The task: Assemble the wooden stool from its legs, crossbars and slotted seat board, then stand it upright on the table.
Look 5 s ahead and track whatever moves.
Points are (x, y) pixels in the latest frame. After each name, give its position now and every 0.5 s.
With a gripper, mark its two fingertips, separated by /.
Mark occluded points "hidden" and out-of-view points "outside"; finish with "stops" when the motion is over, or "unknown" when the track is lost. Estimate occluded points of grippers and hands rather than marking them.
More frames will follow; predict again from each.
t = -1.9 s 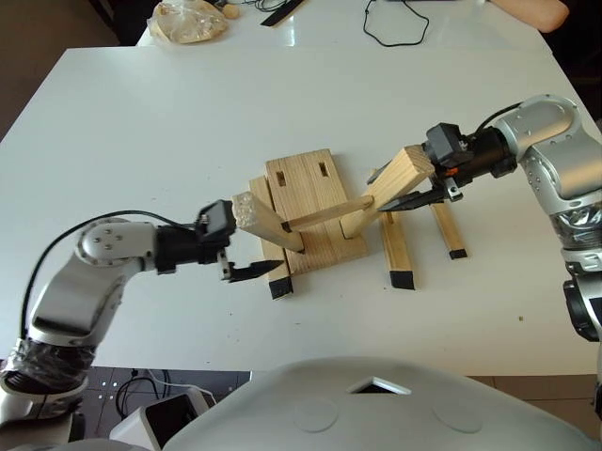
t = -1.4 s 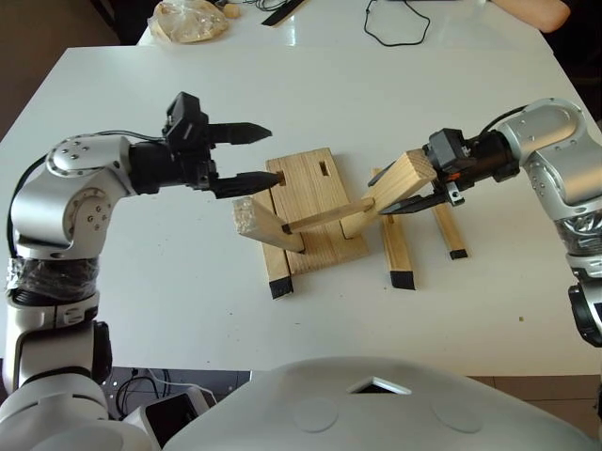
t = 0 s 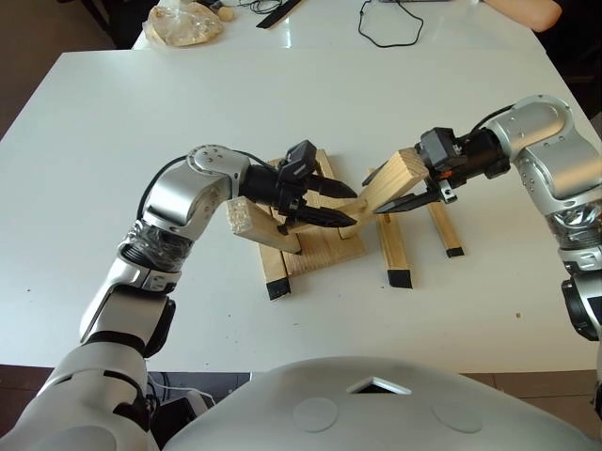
wooden stool seat with two legs attached: (320, 209) (326, 211) (333, 212) (336, 213) (336, 211) (336, 208) stops
slotted wooden leg with black tip: (267, 238) (269, 237) (271, 236) (272, 236) (270, 237) (266, 239) (262, 241) (262, 241) (262, 241) (251, 240) (229, 238)
slotted wooden leg with black tip: (391, 228) (393, 229) (394, 229) (395, 229) (395, 229) (395, 229) (395, 229) (395, 229) (396, 227) (413, 222) (445, 218)
short wooden crossbar with black ends: (444, 225) (446, 225) (448, 226) (449, 226) (449, 226) (449, 226) (449, 226) (449, 226) (449, 226) (453, 226) (463, 224)
left gripper: (358, 195)/(357, 223) (325, 198)/(326, 232) (291, 201)/(296, 241) (277, 201)/(283, 243) (273, 195)/(281, 238) (260, 184)/(275, 229) (241, 167)/(266, 212) (216, 141)/(261, 174) (234, 163)/(277, 194) (248, 202)/(282, 240) (232, 185)/(267, 222)
right gripper: (362, 184)/(373, 211) (369, 186)/(380, 214) (375, 188)/(386, 216) (377, 188)/(388, 217) (378, 188)/(387, 216) (382, 190)/(387, 216) (390, 191)/(392, 219) (417, 163)/(414, 195) (419, 151)/(410, 177) (412, 192)/(402, 218) (440, 193)/(427, 219)

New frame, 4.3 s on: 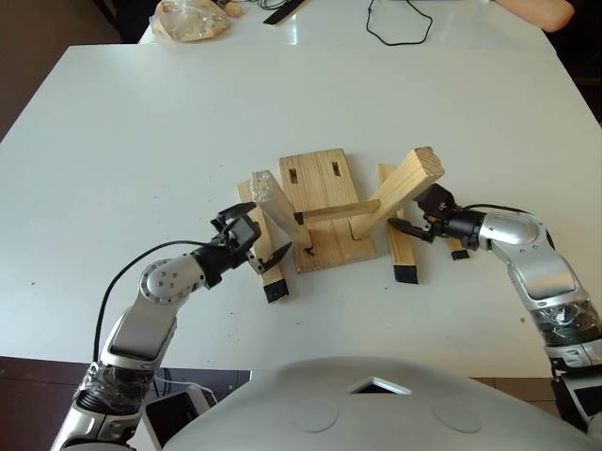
wooden stool seat with two legs attached: (336, 206) (336, 206) (336, 206) (349, 214) (346, 231) (344, 235) (339, 230) (346, 195) (343, 189) stops
slotted wooden leg with black tip: (262, 241) (235, 238) (229, 238) (229, 238) stops
slotted wooden leg with black tip: (397, 224) (437, 219) (446, 218) stops
short wooden crossbar with black ends: (449, 226) (460, 225) stops
left gripper: (257, 204)/(292, 242) (236, 199)/(268, 236) (235, 146)/(277, 183) (294, 167)/(324, 212) (332, 198)/(351, 250) (297, 146)/(319, 191) (297, 143)/(310, 185) (293, 152)/(304, 194) (295, 181)/(312, 220) (293, 193)/(311, 228) (287, 194)/(304, 225)
right gripper: (395, 195)/(388, 220) (437, 189)/(424, 214) (422, 207)/(414, 237) (390, 244)/(390, 278) (388, 238)/(387, 271) (382, 267)/(379, 304) (352, 293)/(353, 316) (363, 246)/(363, 260) (381, 222)/(378, 234) (387, 210)/(384, 221) (387, 205)/(383, 217)

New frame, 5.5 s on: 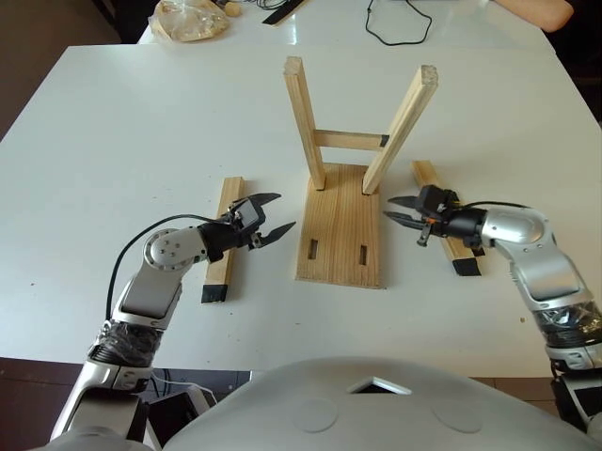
slotted wooden leg with black tip: (446, 218) (446, 218) (446, 218) (443, 218) (438, 219) (436, 219) (430, 221) stops
short wooden crossbar with black ends: (465, 224) (465, 224) (465, 224) (461, 225) (460, 229) (462, 225) (469, 176) (489, 16) (425, 27) (374, 43) (345, 67)
left gripper: (281, 195)/(296, 222) (262, 210)/(281, 230) (259, 215)/(281, 233) (258, 222)/(280, 239) (253, 219)/(278, 235) (253, 219)/(277, 235) (253, 190)/(277, 204) (292, 98)/(314, 116) (321, 37)/(354, 59) (340, 11)/(373, 32) (344, 37)/(363, 52)
right gripper: (387, 200)/(383, 212) (488, 177)/(472, 189) (486, 219)/(471, 225) (479, 210)/(464, 217) (468, 234)/(453, 243) (472, 231)/(455, 241) (480, 182)/(465, 188) (500, 24)/(479, 36) (438, 30)/(419, 44) (390, 43)/(374, 59) (363, 68)/(352, 83)

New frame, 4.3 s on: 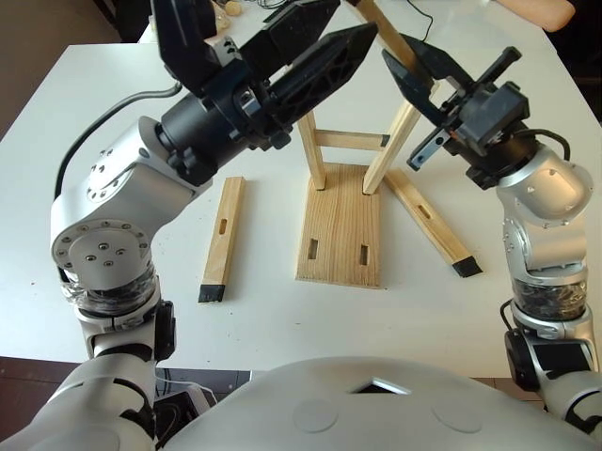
slotted wooden leg with black tip: (223, 239) (223, 239) (223, 239) (223, 239) (223, 239) (223, 239) (223, 239) (225, 240) (225, 262) (235, 264) (247, 260)
short wooden crossbar with black ends: (386, 34) (356, 57) (340, 75) (338, 86) (286, 117) (169, 168) (191, 207) (199, 213) (199, 236) (210, 236) (262, 233)
left gripper: (339, 0)/(377, 24) (342, 26)/(367, 44) (345, 48)/(362, 61) (343, 64)/(359, 81) (292, 99)/(304, 121) (179, 158)/(184, 179) (199, 197)/(201, 216) (209, 204)/(209, 223) (211, 228)/(210, 246) (222, 229)/(220, 247) (232, 244)/(232, 263)
right gripper: (401, 34)/(383, 50) (374, 58)/(361, 74) (359, 73)/(348, 91) (360, 77)/(348, 104) (392, 62)/(374, 94) (478, 18)/(449, 41) (497, 11)/(468, 31) (483, 25)/(457, 42) (482, 29)/(455, 46) (466, 37)/(439, 54) (464, 37)/(439, 54)

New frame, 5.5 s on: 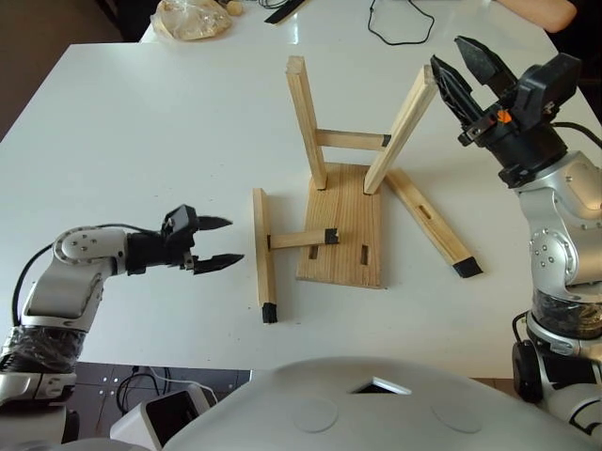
short wooden crossbar with black ends: (303, 239) (279, 235) (255, 231) (230, 226) (239, 225) stops
left gripper: (233, 223)/(245, 256) (234, 229)/(244, 263) (234, 235)/(243, 271) (234, 241)/(242, 278) (233, 235)/(244, 272) (193, 156)/(209, 188) (182, 107)/(202, 135) (214, 103)/(235, 128) (248, 112)/(269, 134) (276, 155)/(295, 180) (272, 150)/(288, 182)
right gripper: (456, 38)/(432, 55) (457, 35)/(432, 53) (457, 33)/(433, 51) (458, 30)/(434, 49) (457, 30)/(434, 49) (507, 11)/(479, 18) (528, 0)/(499, 0) (507, 0)/(480, 0) (487, 0)/(461, 2) (469, 1)/(447, 11) (471, 4)/(449, 17)

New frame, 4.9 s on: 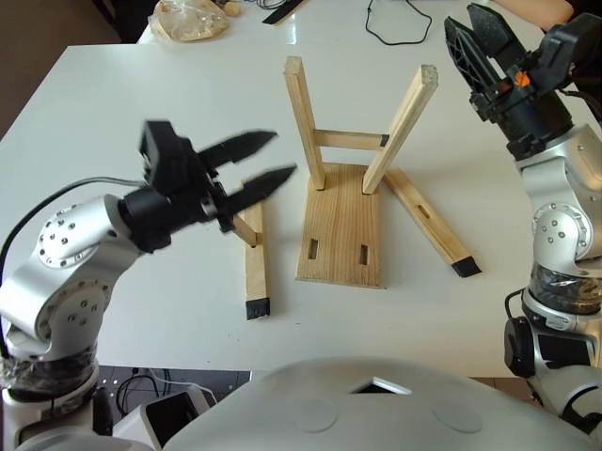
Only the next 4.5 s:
slotted wooden leg with black tip: (255, 250) (261, 247) (258, 241) (246, 234) (248, 232) (251, 227) (213, 77) (293, 23) (333, 20) (348, 30)
short wooden crossbar with black ends: (236, 223) (247, 220) (241, 217) (222, 215) (225, 211) (233, 202) (194, 40) hidden hidden (344, 3)
left gripper: (277, 133)/(296, 166) (248, 216)/(256, 245) (224, 248)/(231, 276) (220, 230)/(234, 260) (224, 240)/(240, 268) (218, 240)/(232, 255) (186, 107)/(212, 118) (264, 45)/(287, 66) (292, 38)/(311, 65) (295, 53)/(312, 80)
right gripper: (469, 4)/(447, 17) (480, 3)/(457, 15) (489, 3)/(465, 15) (492, 5)/(468, 18) (491, 8)/(467, 21) (490, 7)/(467, 19) (498, 1)/(473, 4) (427, 0)/(400, 13) (394, 0)/(371, 12) (391, 0)/(365, 21)

